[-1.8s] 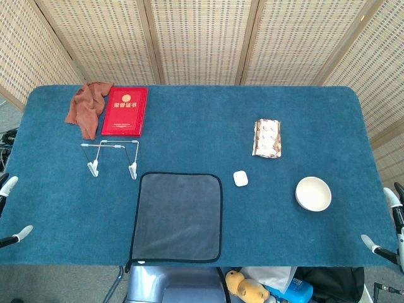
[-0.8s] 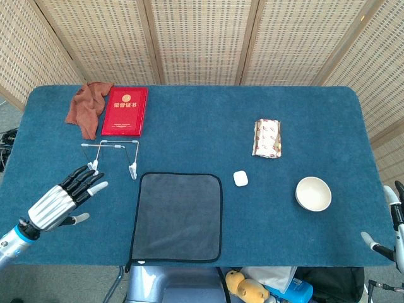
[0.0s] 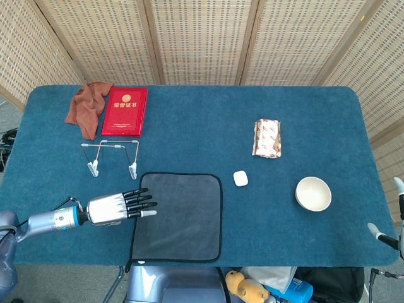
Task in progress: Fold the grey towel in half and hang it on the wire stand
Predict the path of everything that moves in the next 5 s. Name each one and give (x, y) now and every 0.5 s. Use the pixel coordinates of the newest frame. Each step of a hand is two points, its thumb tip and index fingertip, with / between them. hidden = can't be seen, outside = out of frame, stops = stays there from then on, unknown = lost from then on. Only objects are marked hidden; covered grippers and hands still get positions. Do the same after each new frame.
grey towel with blue underside: (177, 217) (177, 217) (177, 217) (177, 217) (177, 217) (177, 217) (177, 217) (178, 217) (180, 217) (184, 217) (189, 217)
left robot hand: (122, 222)/(156, 213) (131, 219)/(163, 210) (138, 217)/(169, 210) (142, 216)/(172, 211) (144, 216)/(169, 211) (145, 215)/(163, 212) (146, 215)/(155, 214) (145, 215)/(149, 214) (152, 214)/(156, 213) (167, 213)/(171, 212) (183, 214)/(187, 213)

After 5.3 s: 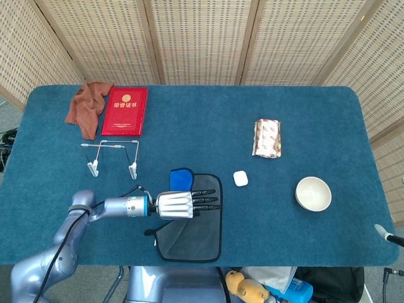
left robot hand: (193, 215)/(196, 214) (199, 217)/(203, 216) (205, 217)/(209, 216) (209, 217)/(220, 217) (208, 217)/(236, 216) (170, 221)/(196, 221) (166, 231)/(191, 228) (169, 236)/(192, 233) (168, 237)/(191, 234) (172, 237)/(190, 235) (176, 237)/(189, 236)

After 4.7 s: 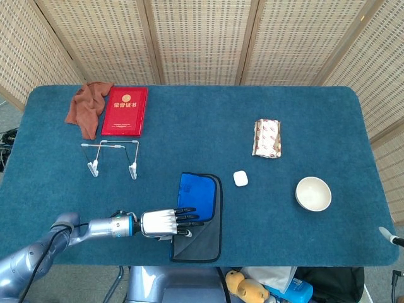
left robot hand: (175, 237)/(191, 235) (177, 237)/(187, 236) (182, 237)/(187, 237) (191, 242)/(195, 242) (201, 248)/(206, 248) (210, 245)/(228, 245) (205, 207)/(232, 197) (191, 175)/(209, 160) (187, 174)/(201, 156) (187, 180)/(200, 162) (186, 182)/(198, 164)

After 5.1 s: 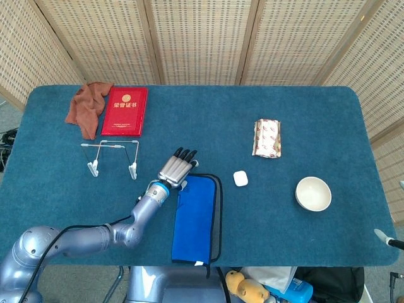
grey towel with blue underside: (198, 218) (198, 218) (198, 218) (198, 219) (198, 221) (198, 222) (197, 211) (191, 183) (170, 144) (135, 126) (111, 127)
left robot hand: (186, 182)/(198, 165) (184, 183)/(193, 168) (182, 185)/(190, 170) (181, 186)/(189, 173) (182, 187)/(188, 177) (183, 187)/(188, 178) (185, 174)/(190, 166) (178, 152)/(182, 143) (151, 123)/(154, 112) (114, 109)/(117, 96) (88, 114)/(91, 100)
right robot hand: (375, 230)/(400, 182) (375, 230)/(401, 182) (375, 230)/(400, 182) (375, 230)/(400, 182) (375, 230)/(400, 182) (375, 230)/(400, 182) (375, 231)/(401, 182) (375, 231)/(401, 183) (374, 233)/(400, 184) (371, 234)/(395, 185) (369, 237)/(392, 187)

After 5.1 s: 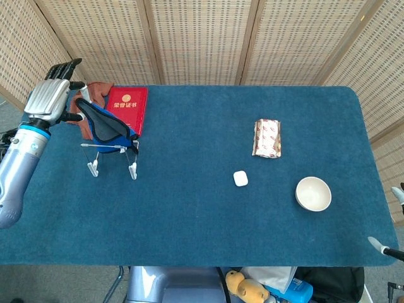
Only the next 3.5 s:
grey towel with blue underside: (108, 128) (98, 142) (88, 149) (90, 158) (96, 163) (102, 161) (105, 158) (105, 158)
left robot hand: (85, 115)/(88, 101) (69, 134)/(74, 121) (50, 148)/(56, 134) (52, 165)/(57, 153) (62, 180)/(67, 169) (71, 186)/(83, 155) (58, 188)/(64, 143) (33, 203)/(19, 154)
right robot hand: (369, 237)/(392, 187) (368, 241)/(391, 191) (367, 245)/(391, 195) (366, 250)/(389, 199) (366, 251)/(388, 200) (366, 251)/(388, 200) (366, 251)/(388, 201) (360, 245)/(381, 196)

